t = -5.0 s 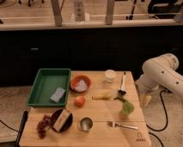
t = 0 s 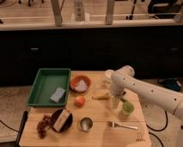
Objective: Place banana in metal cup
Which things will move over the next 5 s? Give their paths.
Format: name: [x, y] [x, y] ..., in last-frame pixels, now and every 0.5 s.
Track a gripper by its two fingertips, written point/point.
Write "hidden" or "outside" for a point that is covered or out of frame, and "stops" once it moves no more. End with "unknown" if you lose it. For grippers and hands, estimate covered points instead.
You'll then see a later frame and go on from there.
robot's right gripper: [114, 108]/[110, 92] [113, 109]/[109, 92] [113, 109]/[108, 93] [112, 109]/[108, 93] [112, 110]/[108, 93] [112, 110]/[108, 94] [112, 110]/[107, 94] [111, 111]/[107, 94] [111, 111]/[106, 95] stops

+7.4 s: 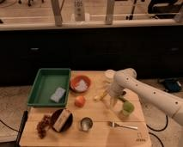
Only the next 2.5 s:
yellow banana: [102, 95] [103, 95] [104, 95] [105, 95] [106, 95] [106, 95]
robot's right gripper: [111, 108]/[103, 92] [109, 106]/[100, 91] [107, 104]/[100, 94] [104, 100]/[103, 99] [105, 99]/[105, 98] [107, 96]/[106, 96]

